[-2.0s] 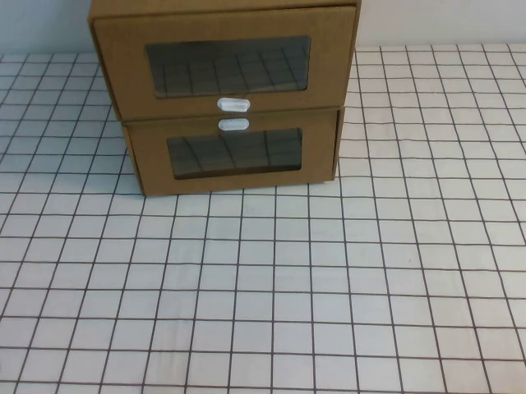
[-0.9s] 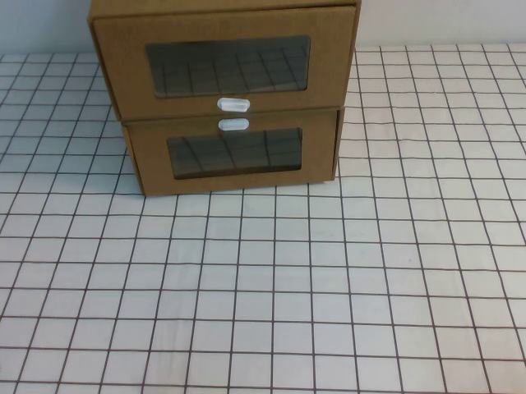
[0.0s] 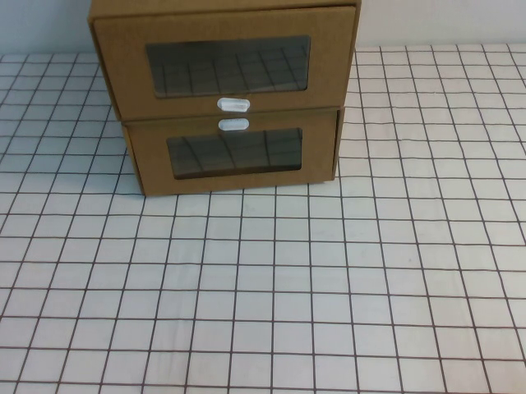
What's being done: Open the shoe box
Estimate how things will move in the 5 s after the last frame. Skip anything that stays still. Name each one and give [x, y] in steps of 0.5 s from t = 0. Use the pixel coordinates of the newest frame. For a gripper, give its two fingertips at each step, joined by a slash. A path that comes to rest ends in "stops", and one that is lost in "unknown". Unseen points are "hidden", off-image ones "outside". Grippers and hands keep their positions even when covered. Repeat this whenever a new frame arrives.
right gripper: outside outside outside outside outside outside outside outside outside [334, 185]/[350, 215] [259, 151]/[257, 174]

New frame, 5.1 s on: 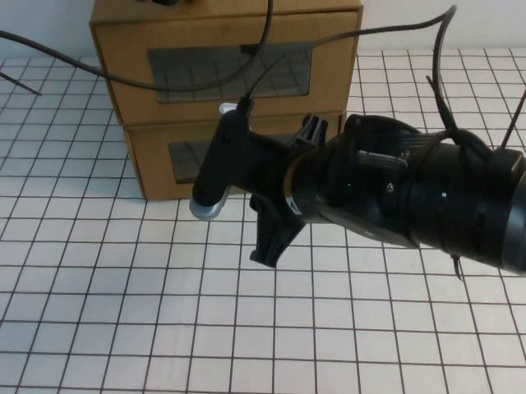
brown cardboard shoe box drawer: [229, 56] [231, 62] [231, 62] [231, 62] [231, 62] [232, 62] [235, 63] [236, 88] [237, 98] stops
left gripper: [186, 2]/[189, 0] [203, 5]/[208, 1] [204, 6]/[209, 1] [204, 7]/[209, 1] [204, 7]/[209, 1] [205, 7]/[209, 1] [206, 8]/[211, 2] [198, 4]/[202, 0] [194, 2]/[199, 0] [198, 3]/[202, 0] [202, 5]/[205, 1]
right gripper: [240, 143]/[233, 164] [237, 114]/[232, 131] [236, 111]/[232, 127] [234, 109]/[231, 124] [233, 108]/[231, 122] [234, 107]/[233, 119] [238, 110]/[237, 120] [247, 187]/[243, 201] [257, 221]/[253, 236] [253, 196]/[251, 206] [244, 170]/[245, 176]

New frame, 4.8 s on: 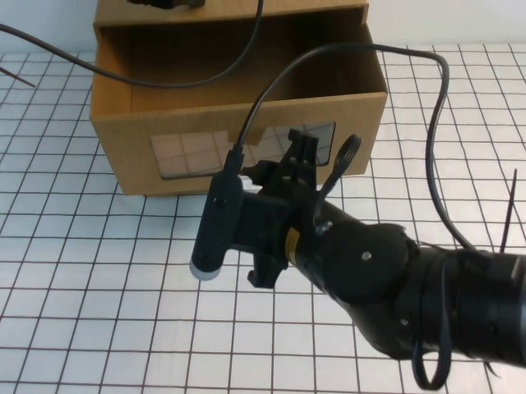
brown cardboard shoe box drawer: [237, 98] [237, 98] [237, 98] [237, 98] [239, 108] [240, 121] stops
left gripper: [201, 5]/[205, 1] [202, 6]/[205, 1] [203, 7]/[206, 1] [203, 9]/[206, 2] [203, 10]/[207, 2] [202, 11]/[206, 3] outside outside outside outside [9, 325]/[23, 329]
right gripper: [244, 169]/[245, 175] [244, 171]/[244, 179] [244, 173]/[244, 182] [246, 175]/[245, 185] [254, 192]/[252, 202] [275, 211]/[272, 220] [346, 191]/[340, 201] outside outside outside outside

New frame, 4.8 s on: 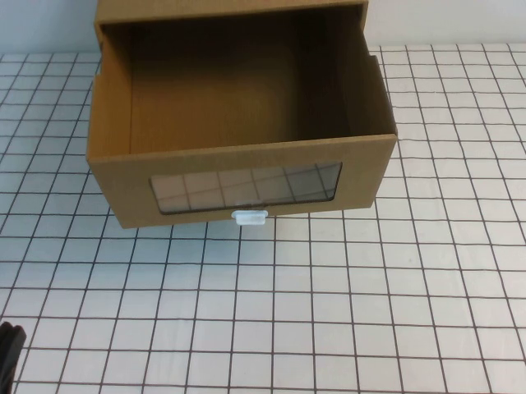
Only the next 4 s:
left gripper: [7, 323]/[21, 328] [13, 328]/[26, 332] [16, 330]/[30, 335] [16, 330]/[30, 335] [16, 330]/[30, 335] outside outside outside [0, 357]/[3, 360]

